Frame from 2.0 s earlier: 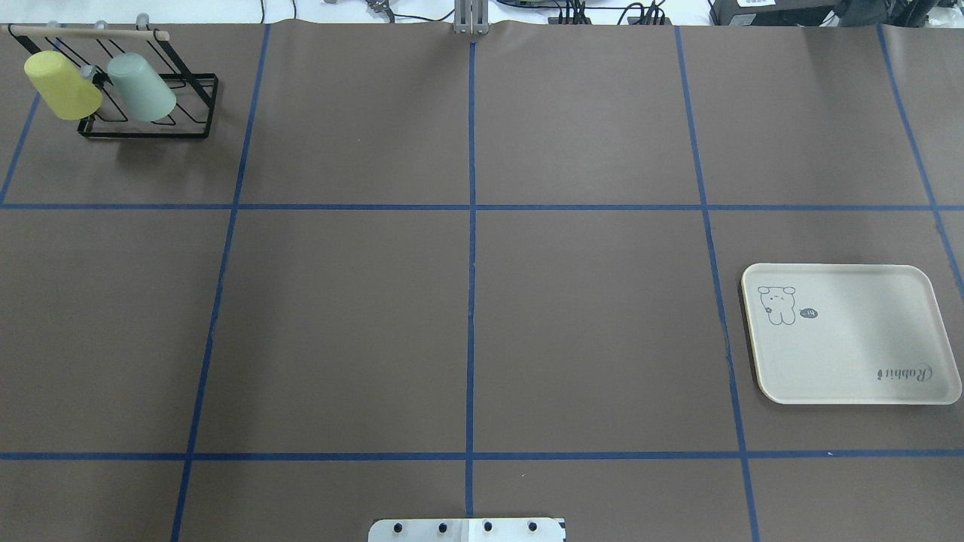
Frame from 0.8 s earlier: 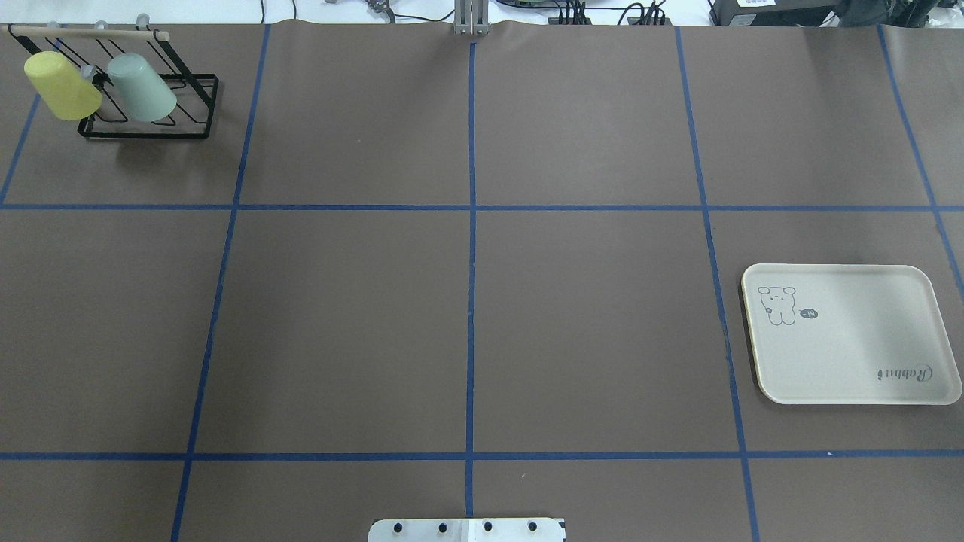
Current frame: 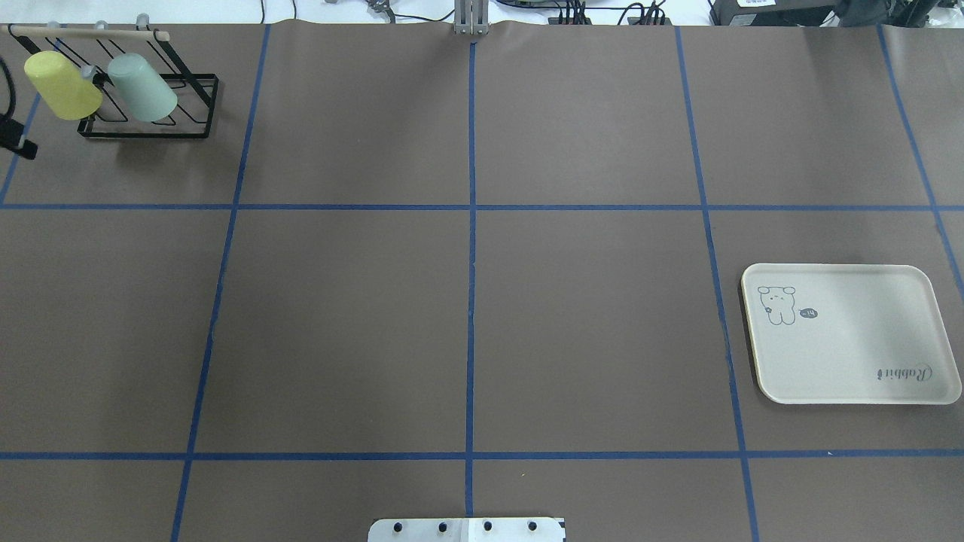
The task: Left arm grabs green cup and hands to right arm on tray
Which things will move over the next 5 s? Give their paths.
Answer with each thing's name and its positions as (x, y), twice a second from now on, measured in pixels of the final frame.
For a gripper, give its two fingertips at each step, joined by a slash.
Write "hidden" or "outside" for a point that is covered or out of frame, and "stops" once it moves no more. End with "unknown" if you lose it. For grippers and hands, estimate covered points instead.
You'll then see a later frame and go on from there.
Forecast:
pale green cup: (142, 87) (142, 87) (142, 87) (144, 84) (149, 79) (154, 71) (159, 69) (150, 82) stops
robot's left gripper: (18, 115)/(78, 119) (83, 95)/(140, 98) (100, 95)/(156, 99) (107, 86)/(164, 92) (115, 86)/(163, 92) (131, 82)/(151, 85) (119, 73)/(151, 77) (103, 66)/(161, 72) (106, 67)/(164, 73) (111, 69)/(168, 74) (121, 69)/(178, 74)
robot's right gripper: outside (950, 207)/outside (946, 211)/outside (946, 212)/outside (945, 213)/outside (945, 213)/outside (944, 214)/outside stops

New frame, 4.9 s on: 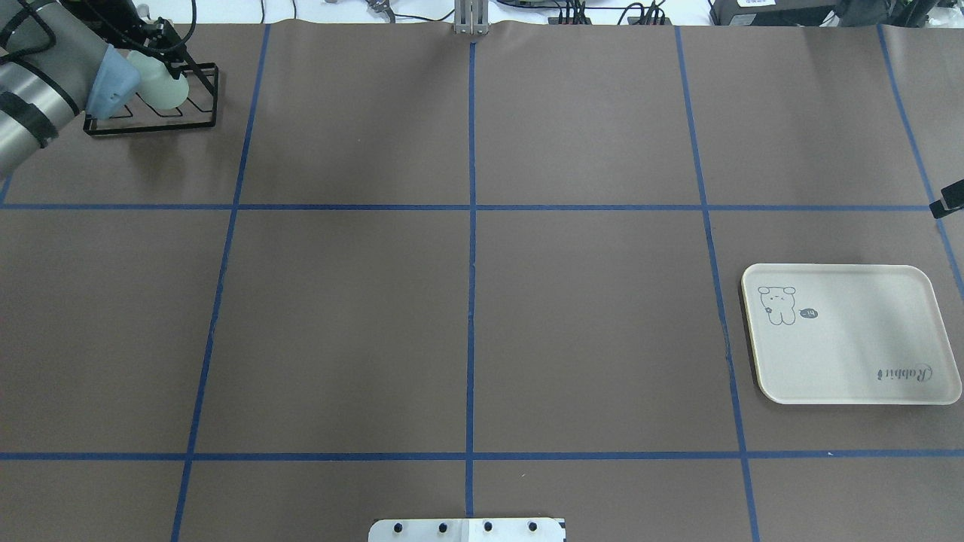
pale green cup: (155, 78) (156, 79) (157, 80) (156, 81) (130, 67) (113, 58) (160, 78) (269, 116) (316, 115) (349, 90) (395, 63)
robot's left gripper: (119, 70)/(177, 76) (120, 68)/(178, 72) (119, 70)/(176, 75) (127, 72)/(173, 76) (102, 46)/(144, 47) (62, 45)/(110, 46) (102, 68)/(150, 55) (233, 121)/(275, 93) (285, 128)/(321, 90) (318, 111)/(345, 58) (368, 99)/(377, 24)
robot's right gripper: (939, 218)/outside (937, 219)/outside (937, 220)/outside (937, 221)/outside (938, 221)/outside (932, 217)/outside (874, 196)/(926, 190) (739, 148)/(786, 171) (660, 142)/(695, 186) (604, 149)/(629, 203) (540, 142)/(557, 212)

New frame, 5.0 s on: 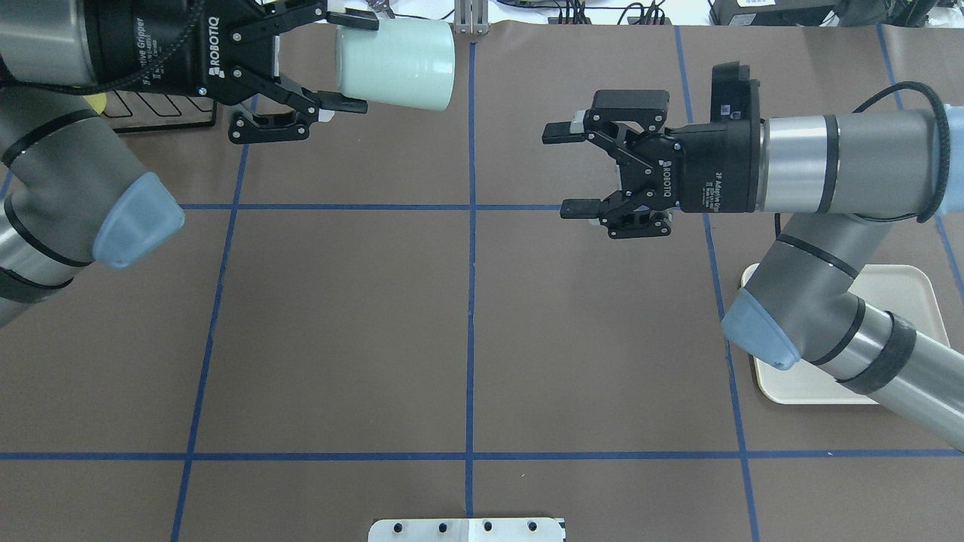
pale green cup: (395, 63) (405, 92) (434, 114) (463, 130) (491, 134) (512, 139) (522, 149) (527, 152) (546, 155) (594, 184) (673, 218)
robot's left gripper: (368, 99)/(377, 24) (372, 131)/(379, 51) (384, 151)/(391, 69) (435, 169)/(443, 85) (462, 174)/(470, 89) (485, 182)/(493, 97) (492, 190)/(502, 107) (495, 197)/(505, 113) (478, 213)/(491, 90) (441, 172)/(449, 48) (394, 117)/outside
robot's right gripper: (540, 142)/(557, 212) (511, 129)/(515, 216) (545, 133)/(532, 216) (547, 149)/(527, 224) (554, 157)/(530, 225) (555, 163)/(532, 222) (551, 178)/(537, 211) (554, 193)/(551, 199) (560, 195)/(558, 199) (612, 211)/(610, 214) (679, 257)/(679, 259)

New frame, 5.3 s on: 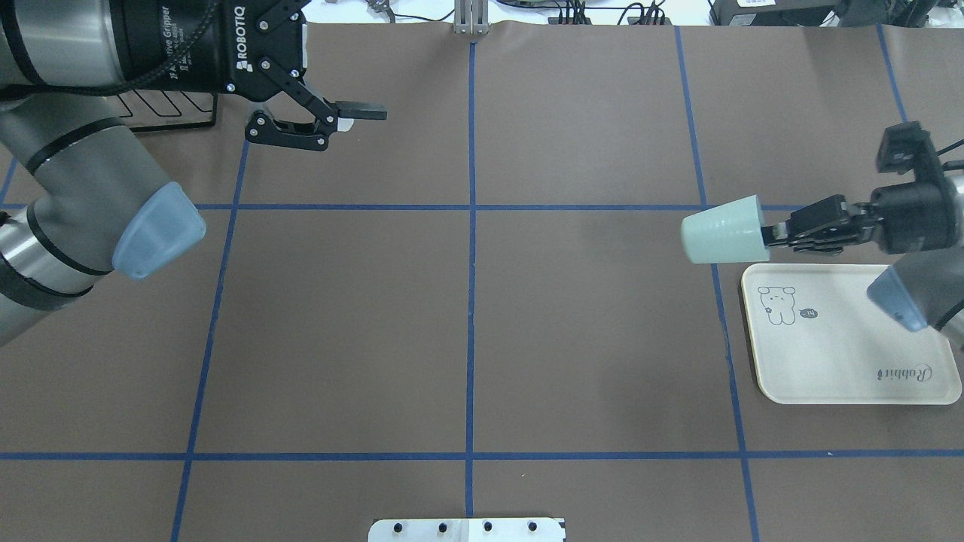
pale green cup: (725, 232) (829, 229) (924, 227) (936, 229) (907, 259) (877, 310) (870, 324) stops
robot's left gripper: (386, 103)/outside (387, 97)/outside (393, 96)/outside (396, 95)/outside (398, 96)/outside (400, 99)/outside (403, 99)/outside (368, 115)/(403, 30) (203, 110)/(255, 64) (3, 122)/(74, 134) outside
robot's right gripper: (757, 242)/(757, 243) (890, 231)/(891, 233) (956, 248)/(956, 250) outside (933, 260)/(935, 260) (906, 314)/(908, 314) (892, 327)/(906, 326) (903, 295)/(952, 295) (962, 252)/outside outside outside

